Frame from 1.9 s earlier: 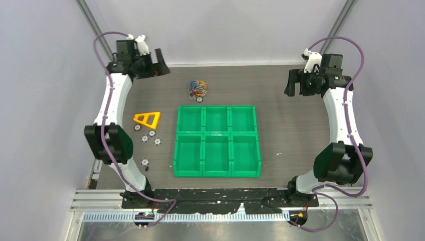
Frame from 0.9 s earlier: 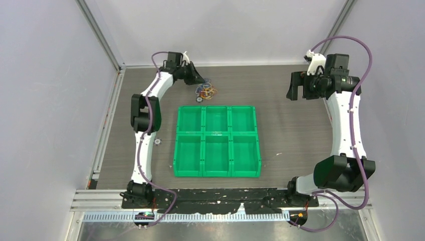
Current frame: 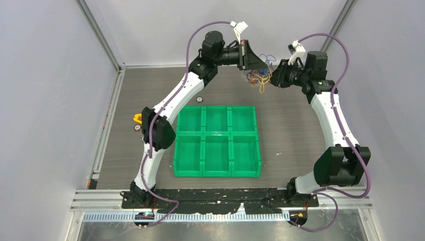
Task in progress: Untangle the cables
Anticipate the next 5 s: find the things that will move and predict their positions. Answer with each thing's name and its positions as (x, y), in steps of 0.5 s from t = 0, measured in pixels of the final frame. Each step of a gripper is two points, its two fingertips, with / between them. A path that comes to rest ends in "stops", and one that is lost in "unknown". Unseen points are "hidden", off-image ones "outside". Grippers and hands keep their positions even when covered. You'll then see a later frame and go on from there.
black cable: (256, 73) (254, 71) (253, 72) (255, 72) (253, 70) (247, 69) (233, 72) (231, 74) (229, 75) (232, 79) (230, 83)
yellow cable: (262, 80) (256, 79) (253, 81) (261, 79) (279, 77) (299, 77) (309, 82) (308, 84) (306, 87) (264, 73) (256, 75)
white cable: (255, 77) (253, 75) (252, 77) (257, 80) (272, 81) (289, 81) (298, 88) (297, 89) (296, 89) (256, 77) (248, 80)
blue cable: (263, 67) (258, 66) (255, 68) (252, 69) (263, 70) (283, 73) (294, 80) (294, 81) (293, 81) (252, 66) (243, 68)
red and orange cable: (256, 78) (253, 76) (252, 78) (259, 80) (274, 80) (292, 80) (302, 86) (301, 87) (298, 87) (257, 75) (248, 77)
robot's left gripper: (266, 65)/(267, 65) (259, 61)/(259, 61) (259, 65)/(259, 65) (232, 56)/(232, 56) (200, 52)/(200, 52) (157, 53)/(158, 53) (128, 57)/(129, 57) (122, 57)/(123, 57) (127, 55)/(128, 55) (183, 56)/(195, 66) (216, 66)/(223, 81)
robot's right gripper: (266, 79)/(268, 79) (274, 90)/(287, 89) (251, 81)/(258, 77) (272, 79)/(272, 79) (290, 78)/(291, 78) (309, 78)/(310, 78) (316, 85)/(317, 85) (322, 93)/(322, 93) (310, 87)/(310, 87) (268, 74)/(269, 74) (261, 77)/(262, 77)

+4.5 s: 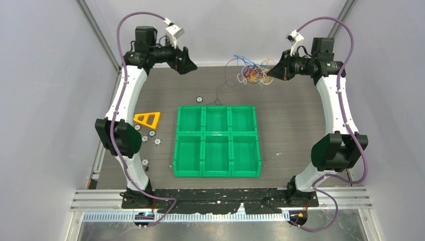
black cable: (232, 79) (230, 83) (228, 85) (222, 79) (177, 83) (177, 60) (167, 67) (182, 75) (186, 94) (189, 110) (190, 119)
yellow cable: (261, 73) (255, 75) (253, 77) (272, 77) (307, 90) (295, 97) (291, 97) (290, 97) stops
white cable: (253, 77) (248, 80) (245, 81) (264, 80) (303, 93) (291, 100) (286, 101) (285, 101) (285, 101) (284, 102) (283, 103)
blue cable: (249, 65) (243, 69) (240, 69) (256, 69) (302, 81) (286, 92) (281, 93) (280, 93) (280, 93) (279, 94) (278, 95)
red and orange cable: (254, 74) (248, 78) (245, 80) (263, 78) (304, 91) (290, 99) (285, 99) (284, 99) (284, 99) (284, 101) (282, 103)
robot's left gripper: (187, 56)/(198, 67) (217, 66)/(224, 81) (224, 68)/(226, 71) (204, 63)/(204, 63) (163, 59)/(164, 59) (161, 31)/(162, 31) (156, 20)/(156, 21) (171, 34)/(171, 34) (178, 67)/(178, 67) (183, 95)/(184, 95) (185, 113)/(185, 113)
robot's right gripper: (268, 74)/(268, 74) (261, 77)/(262, 77) (259, 79)/(259, 78) (285, 74)/(285, 74) (313, 89)/(314, 89) (302, 97)/(302, 97) (295, 96)/(296, 96) stops

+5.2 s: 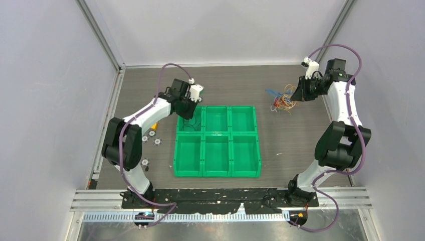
yellow cable: (286, 99) (269, 92) (242, 93) (248, 88) (256, 80) (263, 77) (311, 81) (291, 74) (258, 74) (250, 84) (248, 86)
white cable: (281, 103) (263, 98) (236, 99) (240, 94) (246, 85) (254, 81) (287, 93) (289, 93) (255, 93) (257, 97) (253, 98)
blue cable: (276, 95) (257, 89) (228, 93) (223, 87) (210, 76) (189, 71) (149, 74) (144, 85) (145, 102) (140, 98) (140, 98)
red and orange cable: (281, 103) (262, 96) (234, 98) (237, 92) (236, 82) (219, 77) (169, 90) (157, 89) (154, 90) stops
robot's left gripper: (189, 115)/(192, 117) (182, 86)/(196, 99) (215, 80)/(220, 99) (208, 87)/(208, 87) (183, 72)/(184, 72) (174, 67)/(175, 67) (138, 68)/(138, 68) (145, 70)/(146, 70) (190, 55)/(201, 65) (235, 50)/(241, 64) (243, 65)/(245, 69)
robot's right gripper: (291, 99)/(292, 99) (277, 86)/(277, 86) (248, 91)/(248, 91) (256, 89)/(257, 88) (285, 80)/(286, 80) (302, 81)/(302, 81) (338, 75)/(339, 75) (314, 62)/(315, 62) (274, 56)/(275, 56) (261, 66)/(261, 65) (260, 70)/(261, 69)

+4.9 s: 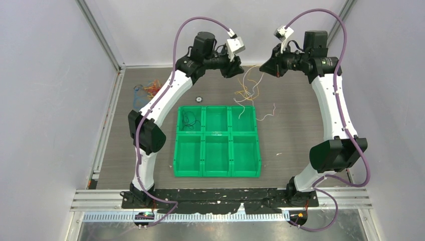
yellow cable: (249, 87) (247, 77) (246, 67) (244, 65) (239, 58) (226, 35) (215, 28) (204, 28) (163, 25) (144, 30) (181, 60)
white cable: (253, 99) (252, 97) (251, 97) (249, 97) (251, 96) (266, 91) (271, 88) (268, 83) (277, 83) (289, 96) (286, 94)
robot's left gripper: (242, 64)/(244, 71) (249, 63)/(249, 63) (242, 41)/(242, 41) (239, 33)/(239, 34) (235, 30)/(236, 30) outside outside outside outside (119, 5)/(120, 5) (151, 39)/(152, 40)
robot's right gripper: (260, 69)/(260, 69) (265, 77)/(266, 76) (269, 90)/(274, 87) (254, 80)/(262, 82) (252, 83)/(252, 83) (292, 87)/(293, 87) (301, 90)/(301, 90) (309, 97)/(309, 97) (331, 104)/(331, 104) (324, 103)/(325, 103) (312, 89)/(312, 89)

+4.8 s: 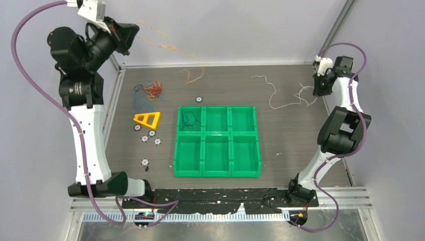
yellow cable: (175, 55) (193, 71) (210, 87) (215, 96) (221, 99) (224, 101) (220, 112) (216, 122) (213, 123) stops
white cable: (287, 95) (285, 94) (283, 93) (283, 93) (283, 93) (283, 93) (281, 92) (278, 92) (273, 93) (269, 96) (270, 103)
robot's left gripper: (137, 25)/(138, 26) (165, 59)/(165, 60) (196, 55)/(196, 56) (206, 73)/(207, 73) (217, 65)/(217, 65) (216, 72)/(216, 72) (205, 92)/(205, 92) (218, 115)/(218, 115) (215, 99)/(222, 110) (210, 94)/(218, 105) (208, 89)/(217, 99)
robot's right gripper: (314, 94)/(314, 94) (308, 88)/(308, 88) (305, 87)/(305, 87) (304, 87)/(304, 87) (303, 87)/(304, 87) (303, 87)/(304, 87) (302, 88)/(303, 88) (296, 88)/(296, 88) (280, 92)/(280, 92) (272, 87)/(276, 85) (265, 88)/(277, 81)

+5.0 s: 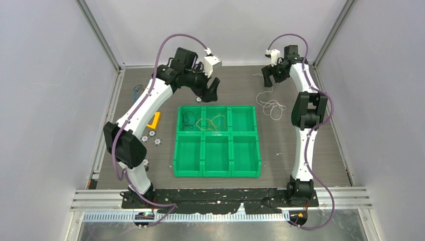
white cable: (270, 104) (270, 104) (270, 104) (269, 104) (272, 108) (271, 112) (271, 111) (271, 111) (273, 103) (262, 100) (244, 105)
robot's left gripper: (208, 88)/(217, 99) (208, 86)/(218, 96) (207, 86)/(217, 96) (207, 86)/(217, 96) (205, 87)/(215, 97) (205, 87)/(215, 97) (204, 90)/(214, 100) (201, 89)/(211, 99) (198, 89)/(208, 97) (193, 87)/(204, 95) (192, 88)/(203, 95)
robot's right gripper: (264, 86)/(276, 80) (260, 87)/(270, 81) (264, 84)/(271, 77) (270, 83)/(270, 83) (275, 83)/(276, 83) (272, 115)/(277, 110) (274, 114)/(285, 112) (272, 113)/(281, 113) (278, 106)/(278, 106) (271, 88)/(271, 87) (256, 104)/(257, 103)

